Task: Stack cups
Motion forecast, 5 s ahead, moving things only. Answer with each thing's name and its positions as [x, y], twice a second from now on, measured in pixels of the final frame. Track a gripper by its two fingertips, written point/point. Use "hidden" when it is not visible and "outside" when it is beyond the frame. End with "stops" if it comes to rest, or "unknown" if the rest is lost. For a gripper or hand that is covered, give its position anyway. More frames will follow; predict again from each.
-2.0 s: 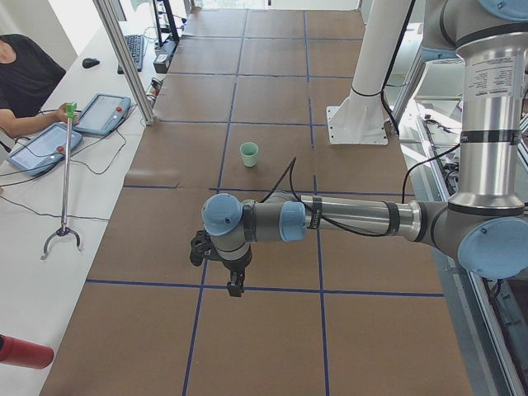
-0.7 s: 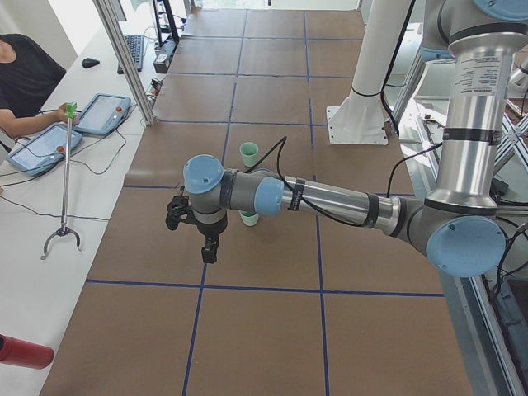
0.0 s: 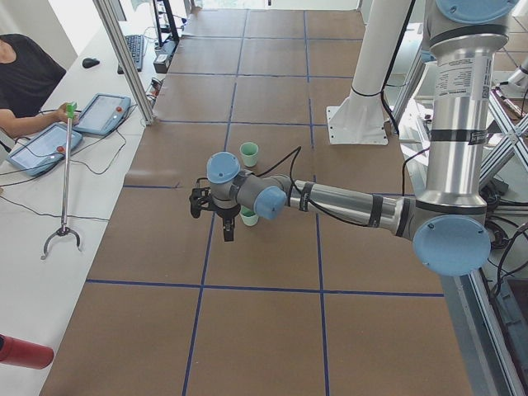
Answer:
light green cup: [249, 214] [249, 214] [249, 214] [249, 214] [249, 210] [245, 190] [238, 164] [236, 149] [240, 147] [245, 145] [247, 147]
robot's left gripper: [230, 238]/[231, 214] [242, 228]/[242, 206] [247, 229]/[247, 208] [248, 230]/[249, 211] [249, 220]/[249, 219] [248, 201]/[248, 200] [235, 169]/[235, 168] [242, 145]/[242, 145] [250, 142]/[250, 141] [249, 145]/[249, 144] [248, 147]/[248, 146]

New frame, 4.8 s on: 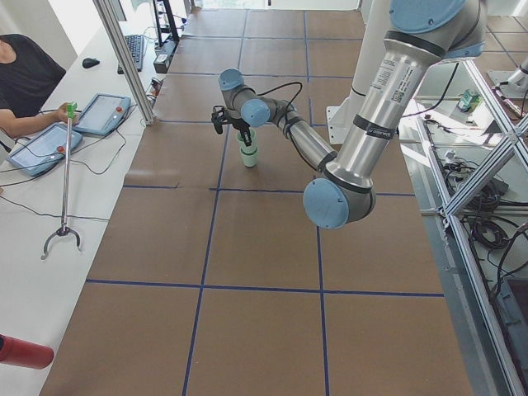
robot's left gripper: [249, 146]/[248, 146] [249, 150]/[247, 143] [236, 150]/[233, 132] [214, 180]/[217, 159] [216, 261]/[226, 234] [226, 306]/[235, 275] [230, 307]/[236, 275] [229, 303]/[233, 271] [228, 298]/[233, 267] stops

